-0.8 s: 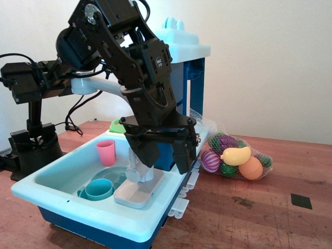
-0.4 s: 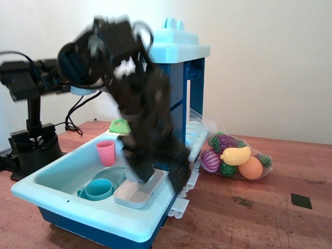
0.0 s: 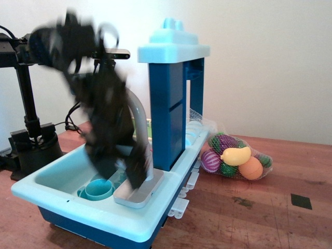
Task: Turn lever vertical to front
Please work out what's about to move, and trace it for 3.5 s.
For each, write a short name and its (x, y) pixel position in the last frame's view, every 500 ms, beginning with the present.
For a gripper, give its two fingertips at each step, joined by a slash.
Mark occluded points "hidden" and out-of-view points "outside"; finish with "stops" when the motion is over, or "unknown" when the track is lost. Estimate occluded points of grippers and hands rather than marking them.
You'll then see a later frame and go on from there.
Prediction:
black robot gripper: (106, 179)/(135, 189) (79, 196)/(105, 207) (51, 198)/(78, 210) (25, 194)/(53, 206) (19, 187)/(47, 198) (19, 181)/(47, 190) stops

